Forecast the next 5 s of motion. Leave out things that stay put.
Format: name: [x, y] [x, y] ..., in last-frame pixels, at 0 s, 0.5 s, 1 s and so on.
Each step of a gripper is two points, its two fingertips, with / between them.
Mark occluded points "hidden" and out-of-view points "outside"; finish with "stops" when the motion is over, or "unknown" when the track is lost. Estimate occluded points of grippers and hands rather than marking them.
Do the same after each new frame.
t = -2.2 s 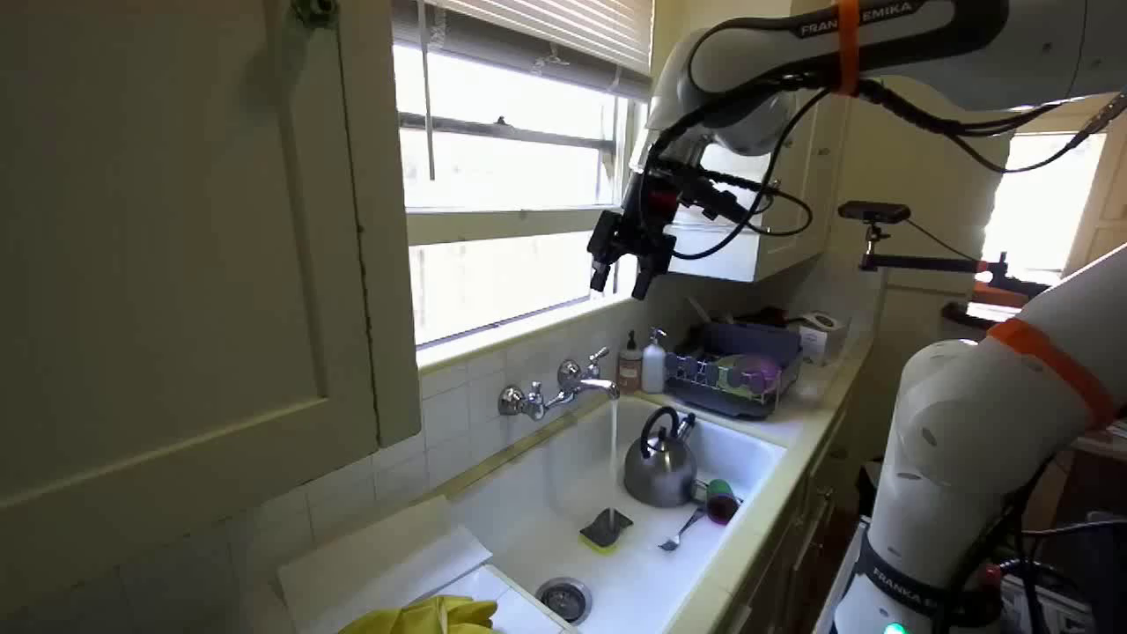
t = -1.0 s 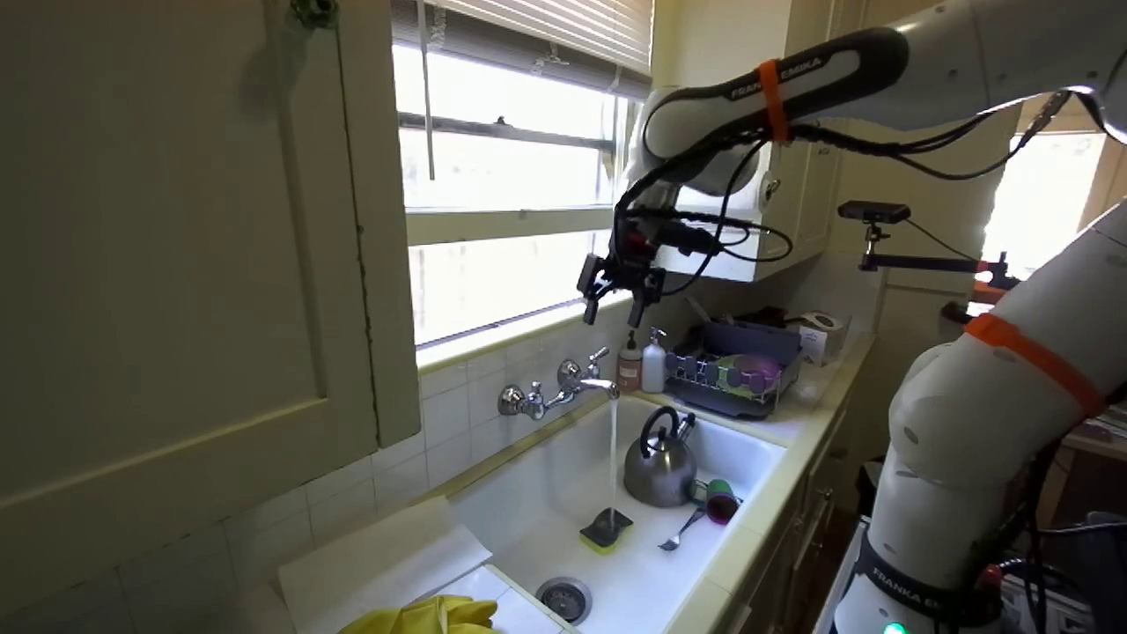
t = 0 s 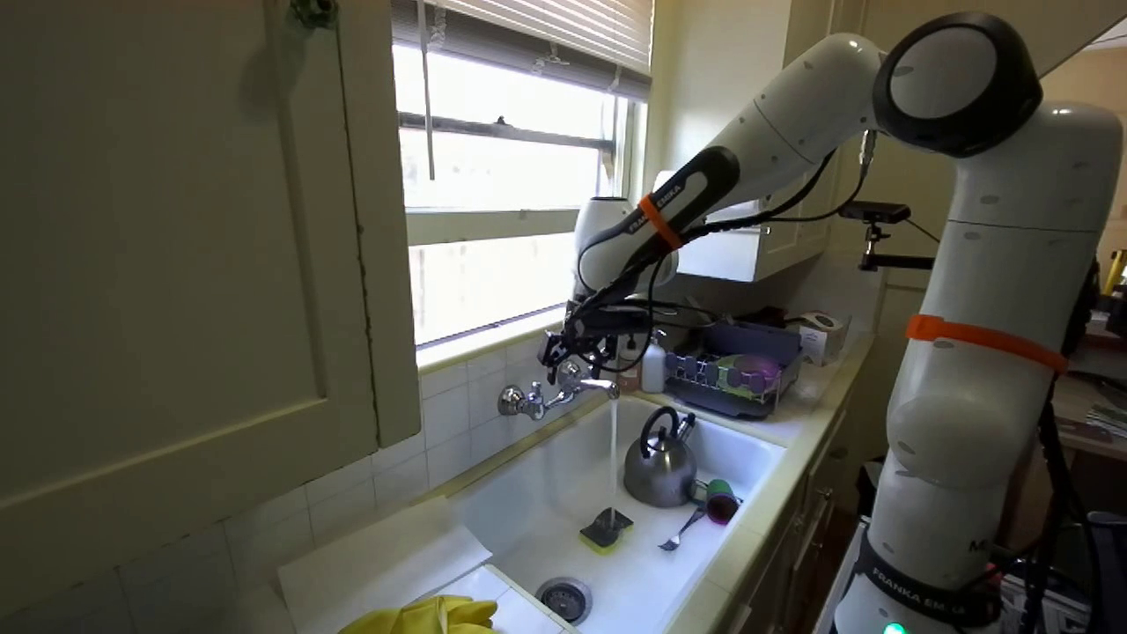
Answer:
gripper: [593, 378]/[553, 383] [570, 386]/[530, 386] [558, 395]/[518, 396] [547, 399]/[507, 393] [531, 407]/[492, 396] [525, 408]/[487, 398] [522, 408]/[483, 396] [517, 408]/[479, 396] [515, 410]/[477, 397] [508, 411]/[467, 399] [528, 410]/[485, 404]

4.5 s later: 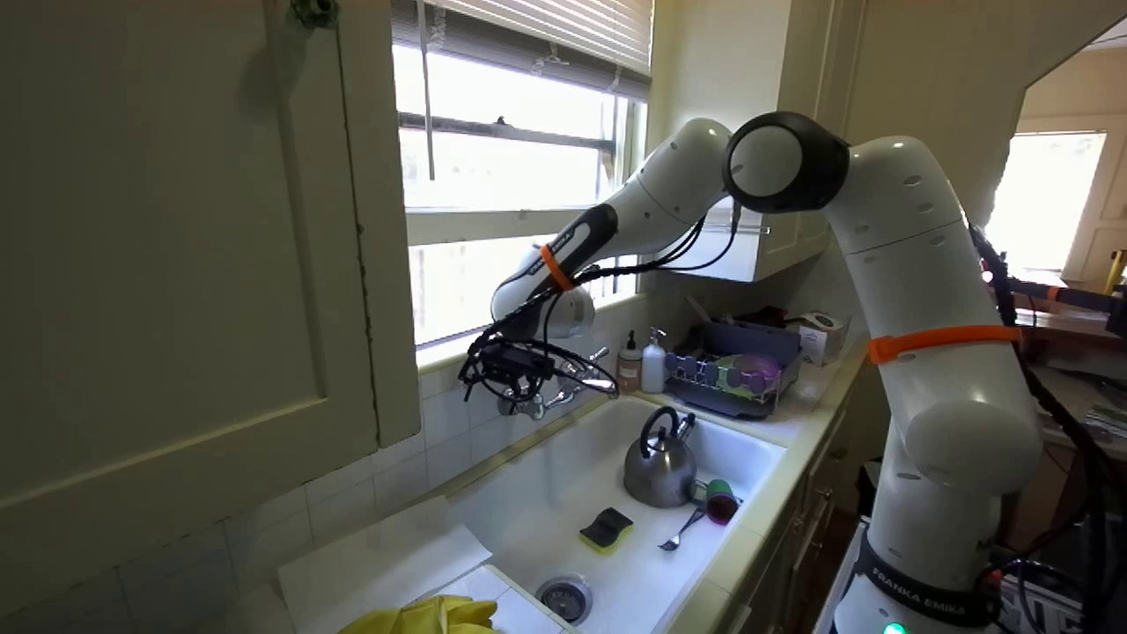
chrome faucet spout: [595, 387] [595, 387] [595, 387] [595, 387] [595, 387] [595, 387] [595, 388] [591, 389] [582, 391] [571, 394] [558, 397]
gripper: [509, 411]/[469, 399] [525, 411]/[482, 404] [580, 384]/[543, 387] [610, 362]/[578, 369] [623, 370]/[594, 381] [619, 381]/[591, 392] [612, 392]/[583, 402] [600, 391]/[568, 396] [590, 396]/[555, 397] [577, 398]/[541, 398] [562, 399]/[524, 398]

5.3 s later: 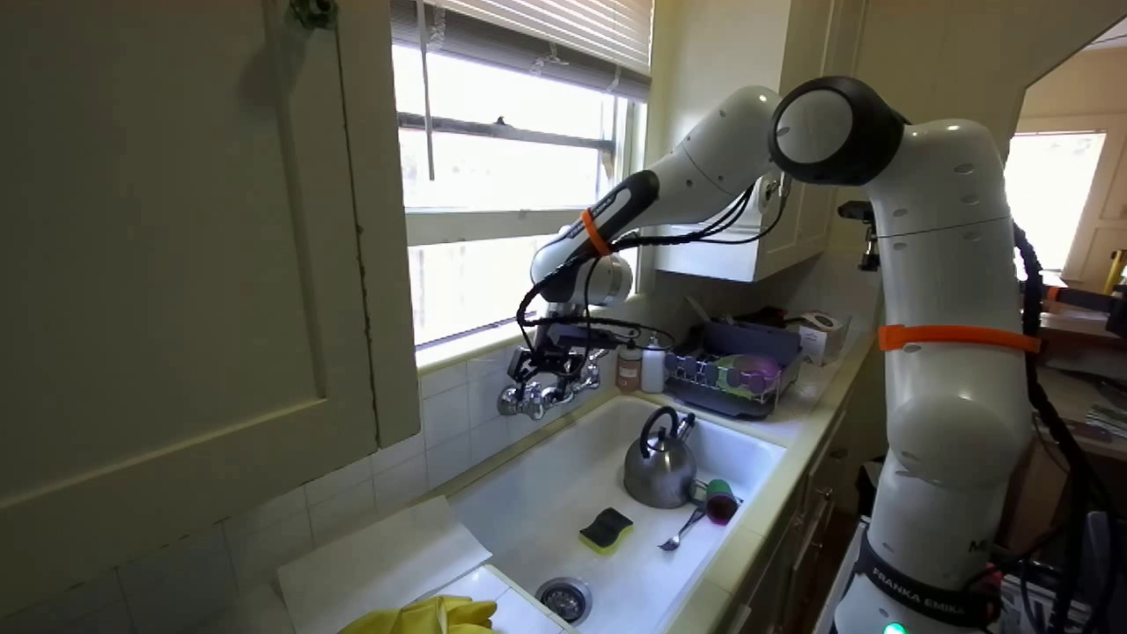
gripper: [557, 400]/[521, 400] [583, 406]/[553, 413] [639, 422]/[608, 436] [648, 450]/[609, 454] [651, 474]/[610, 469] [651, 480]/[611, 472] [650, 482]/[610, 473] [647, 500]/[609, 489] [637, 516]/[602, 502] [628, 526]/[594, 511] [622, 530]/[589, 515]

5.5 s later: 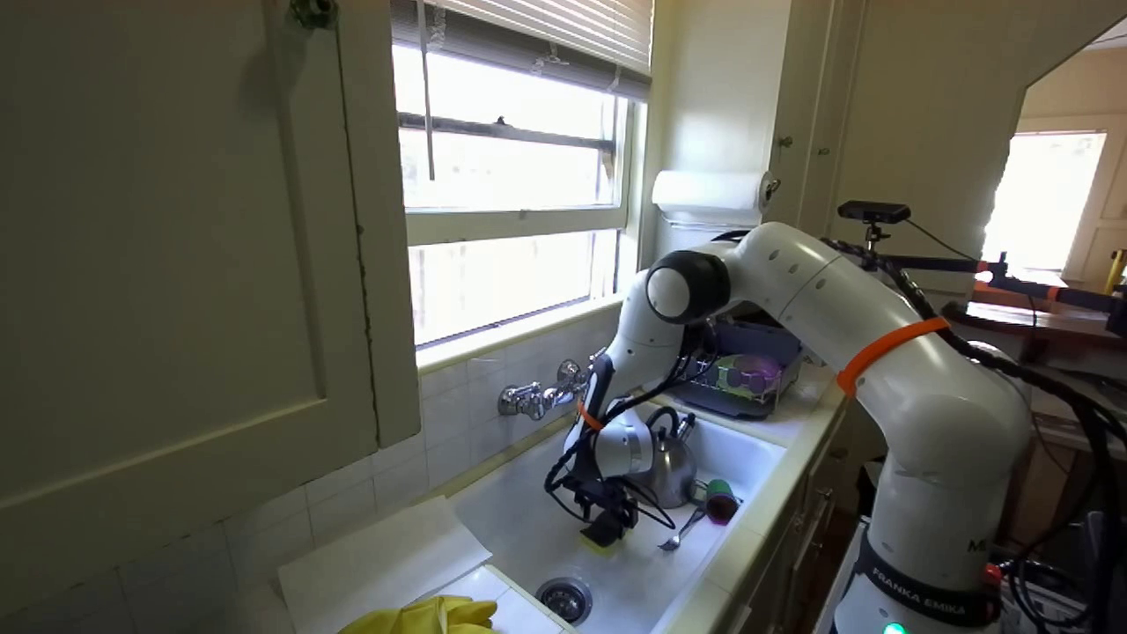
yellow and dark green sponge: [606, 530] [604, 527] [602, 520] [602, 508] [600, 505] [600, 510] [600, 519] stops
gripper: [619, 536]/[587, 521] [614, 539]/[591, 529] [602, 533]/[595, 530] [598, 522]/[596, 520] [596, 519]/[594, 517] [598, 520]/[596, 518] [607, 521]/[589, 514] [614, 516]/[581, 501] [616, 504]/[582, 490] [608, 500]/[574, 483] [605, 507]/[572, 489]

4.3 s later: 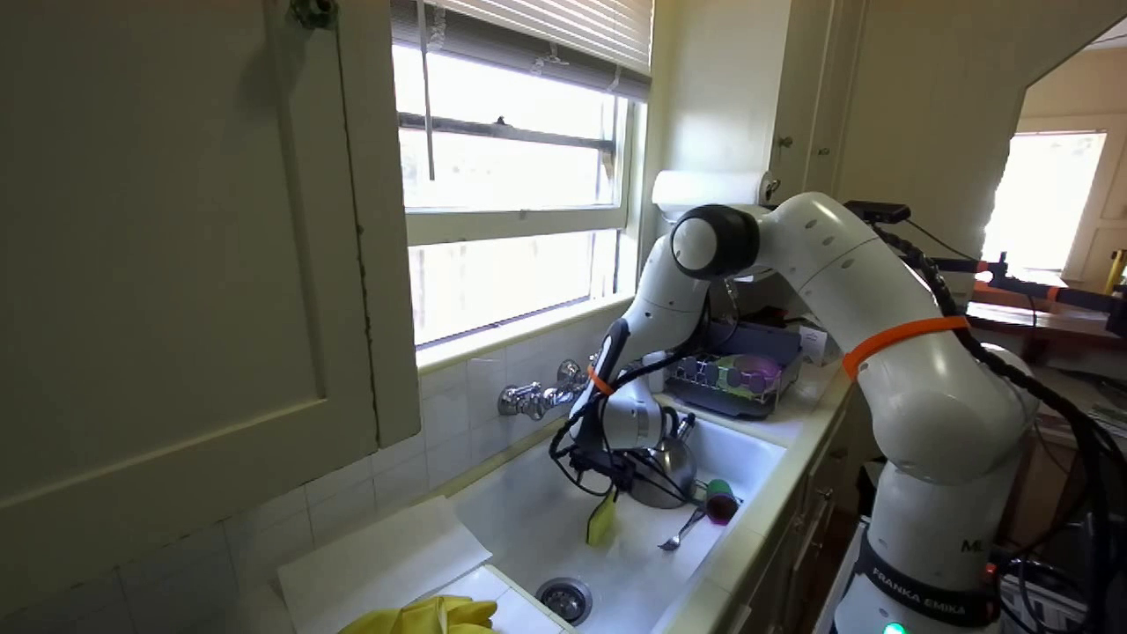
yellow and dark green sponge: [602, 518] [603, 520] [605, 523] [613, 533] stops
gripper: [613, 499]/[579, 484] [603, 502]/[570, 484] [610, 513]/[577, 495] [619, 521]/[584, 504] [628, 522]/[592, 509] [632, 526]/[595, 516] [634, 536]/[598, 527] [631, 537]/[595, 528] [624, 539]/[602, 534] [628, 533]/[592, 524] [624, 535]/[594, 528]

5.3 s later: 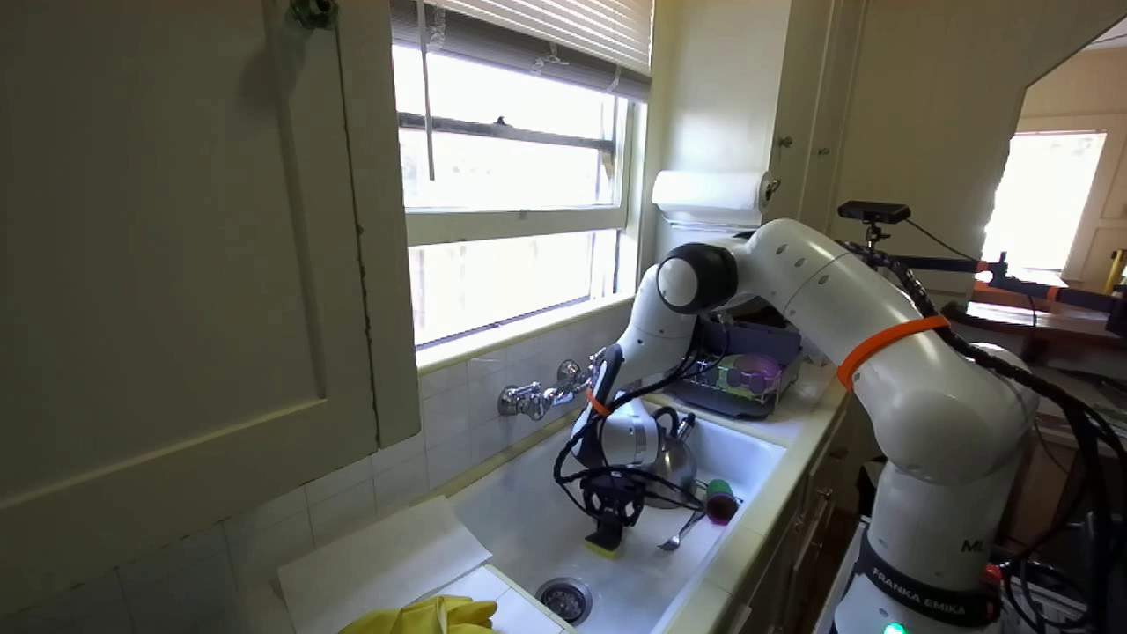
yellow and dark green sponge: [608, 534] [608, 532] [606, 523] [604, 514] [603, 508] [604, 509] [604, 511] [607, 524] [608, 535] stops
gripper: [619, 537]/[599, 533] [612, 536]/[605, 534] [607, 524]/[601, 523] [604, 513]/[597, 512] [605, 515]/[598, 514] [606, 516]/[600, 515] [608, 519]/[600, 516] [622, 523]/[592, 515] [625, 526]/[588, 518] [625, 538]/[587, 530] [622, 543]/[588, 536]

